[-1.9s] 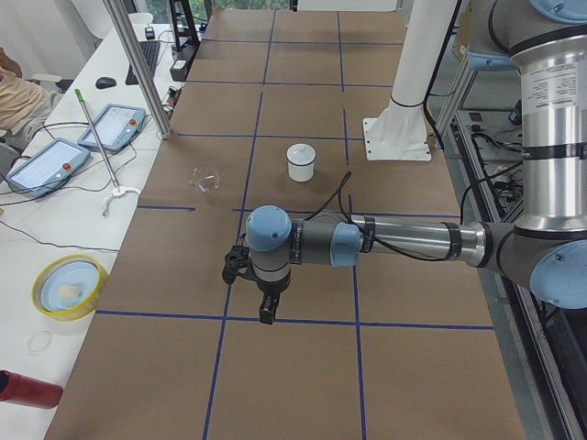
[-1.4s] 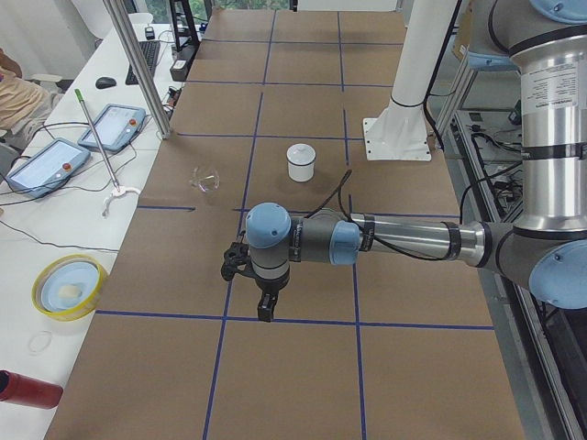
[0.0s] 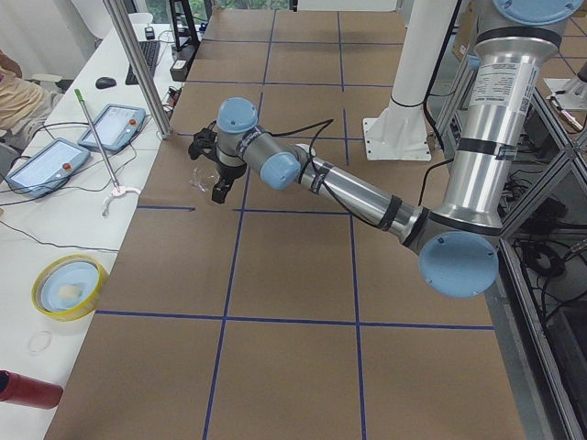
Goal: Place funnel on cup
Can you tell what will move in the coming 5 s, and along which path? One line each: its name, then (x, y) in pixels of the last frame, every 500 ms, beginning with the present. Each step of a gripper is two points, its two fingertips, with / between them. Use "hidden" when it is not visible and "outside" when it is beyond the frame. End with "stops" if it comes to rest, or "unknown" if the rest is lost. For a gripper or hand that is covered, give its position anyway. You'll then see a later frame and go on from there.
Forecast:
white round lid: (301, 153) hidden (301, 153) (301, 153) (301, 153) (301, 153) (300, 152) (300, 148) (299, 147) (301, 166) (303, 184)
robot's left gripper: (219, 204)/(234, 181) (260, 172)/(266, 150) (287, 151)/(286, 133) (299, 153)/(297, 136) (301, 154)/(299, 138) (301, 154)/(300, 144) (301, 153)/(300, 145) (299, 142)/(299, 135) (299, 146)/(300, 139) (299, 175)/(300, 168) (303, 191)/(304, 184)

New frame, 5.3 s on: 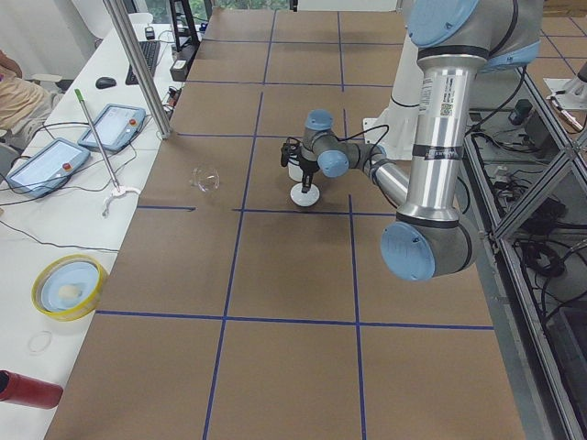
robot's left gripper: (305, 193)/(305, 186) (305, 194)/(306, 187) (303, 193)/(305, 177) (278, 174)/(276, 153) (247, 167)/(237, 145) (223, 168)/(210, 148) (217, 175)/(204, 156) (210, 174)/(202, 162) (206, 172)/(201, 166) stops

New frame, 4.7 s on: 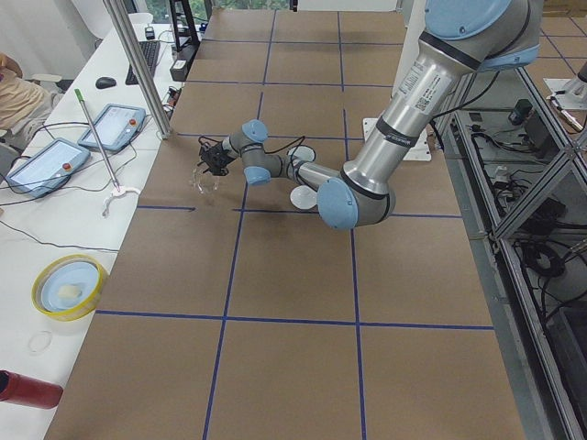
clear glass funnel: (205, 181) (205, 180) (205, 180) (220, 163) (239, 142) (259, 120) (286, 129) (297, 139) (298, 146) (301, 149) (303, 150)
robot's left gripper: (204, 173)/(200, 167) (203, 172)/(198, 166) (201, 169)/(200, 168) (199, 148)/(199, 147) (218, 116)/(218, 115) (260, 107)/(259, 106) (292, 117)/(291, 117) (291, 130)/(291, 129) (297, 139)/(297, 138) (300, 143)/(300, 143) (302, 143)/(301, 142)

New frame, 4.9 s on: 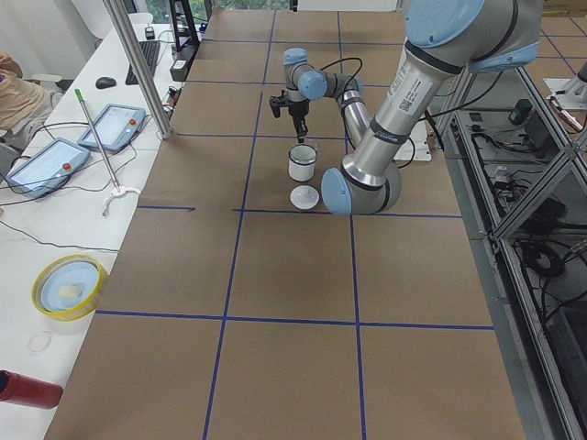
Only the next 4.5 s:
robot's left gripper: (302, 143)/(301, 143) (302, 144)/(300, 141) (291, 149)/(289, 134) (261, 184)/(269, 164) (247, 260)/(263, 236) (269, 331)/(282, 300) (274, 341)/(284, 308) (269, 333)/(279, 300) (265, 325)/(276, 292) (265, 324)/(276, 291)

